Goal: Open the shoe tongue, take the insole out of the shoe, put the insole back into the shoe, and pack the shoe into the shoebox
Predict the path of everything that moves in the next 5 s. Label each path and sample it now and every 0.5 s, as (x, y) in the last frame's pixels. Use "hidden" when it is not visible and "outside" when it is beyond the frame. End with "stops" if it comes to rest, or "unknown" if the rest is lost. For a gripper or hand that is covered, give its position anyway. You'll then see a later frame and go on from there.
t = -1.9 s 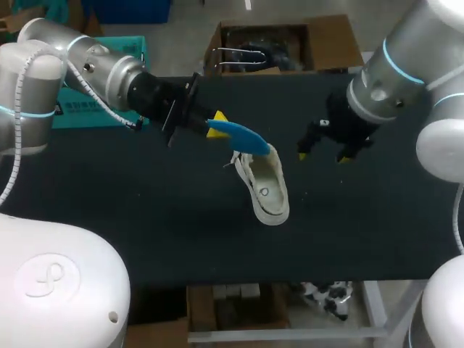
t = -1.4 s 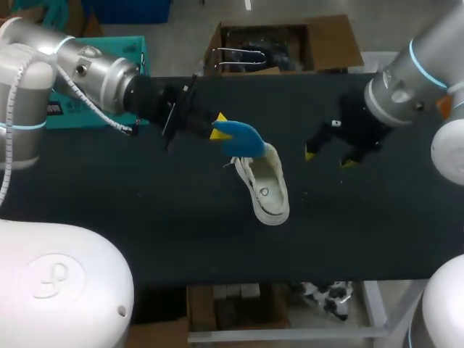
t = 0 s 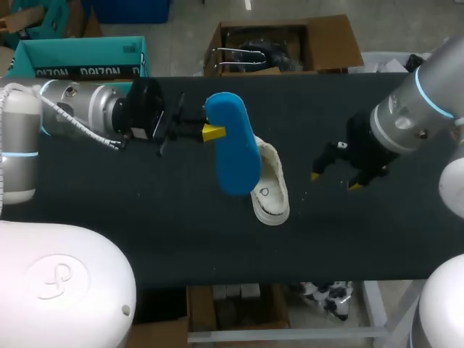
blue-backed insole: (233, 144) (232, 144) (231, 142) (228, 141) (228, 142) (228, 142) (229, 142) (240, 146) (259, 154) (264, 158) (264, 161)
robot's left gripper: (218, 124) (217, 123) (217, 123) (213, 119) (213, 120) (213, 120) (213, 120) (226, 126) (245, 139) (250, 145) (249, 148)
robot's right gripper: (336, 179) (333, 180) (331, 178) (324, 175) (318, 176) (320, 186) (305, 178) (293, 176) (279, 182) (280, 183) (287, 183)

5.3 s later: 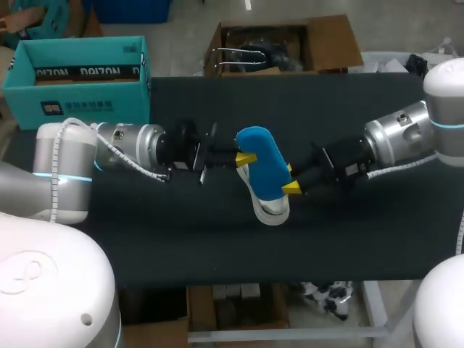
blue-backed insole: (264, 163) (263, 166) (264, 171) (263, 172) (271, 192) (275, 201) (274, 198) (274, 199) (273, 198) (268, 193) (266, 191)
robot's left gripper: (249, 151) (246, 150) (227, 141) (231, 136) (227, 137) (226, 138) (226, 137) (227, 137) (227, 137) (221, 154) (226, 173)
robot's right gripper: (287, 184) (284, 184) (285, 189) (282, 185) (286, 201) (288, 208) (287, 207) (287, 207) (286, 205) (282, 205) (283, 200)

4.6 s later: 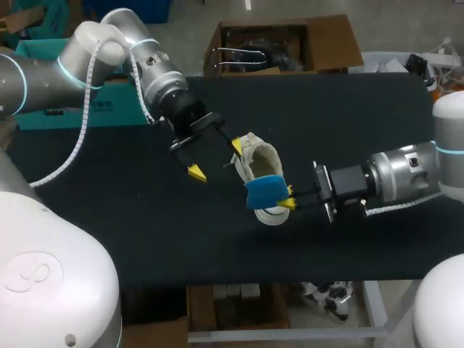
blue-backed insole: (267, 192) (266, 191) (265, 190) (265, 191) (267, 194) (270, 194) (273, 190) (276, 184) (273, 187) stops
robot's left gripper: (221, 160) (226, 174) (236, 186) (246, 186) (249, 190) (253, 185) (259, 183) (258, 177) stops
robot's right gripper: (282, 203) (283, 200) (281, 196) (280, 198) (282, 198) (285, 195) (286, 192) (283, 192) (283, 188) (278, 189) (277, 189)

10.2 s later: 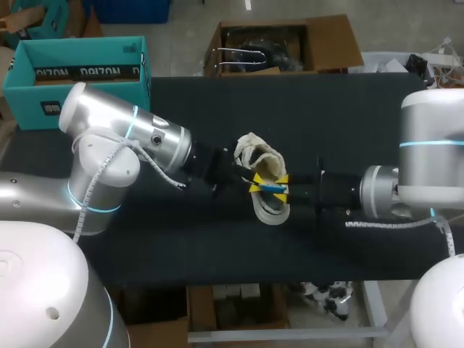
robot's left gripper: (258, 183) (259, 182) (248, 177) (230, 173) (216, 175) (197, 174) (185, 175) (189, 184) (189, 194) (201, 196) (223, 198)
robot's right gripper: (281, 191) (279, 190) (277, 193) (277, 199) (278, 196) (267, 188) (265, 202) (267, 201) (283, 193) (305, 189) (329, 178)

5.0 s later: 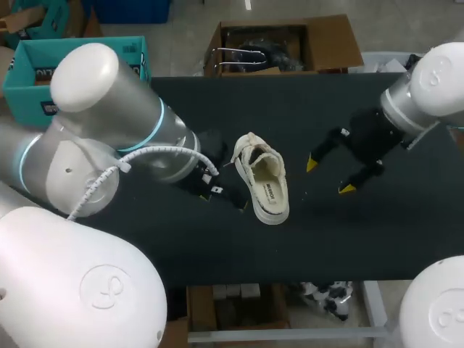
blue-backed insole: (264, 182) (264, 182) (264, 182) (264, 182) (264, 182) (260, 182) (252, 181) (225, 156) (175, 99) (124, 60) (73, 55)
white and black sneaker: (262, 178) (262, 178) (262, 178) (262, 178) (262, 179) (260, 178) (254, 175) (229, 151) (179, 95) (127, 56) (75, 50)
robot's left gripper: (223, 198) (234, 181) (247, 185) (244, 175) (243, 170) (251, 164) (246, 160) (225, 134) (168, 56) (116, 27) (55, 20)
robot's right gripper: (329, 178) (330, 178) (350, 178) (350, 183) (350, 183) (352, 180) (367, 162) (372, 166) (362, 164) (341, 139) (338, 137)

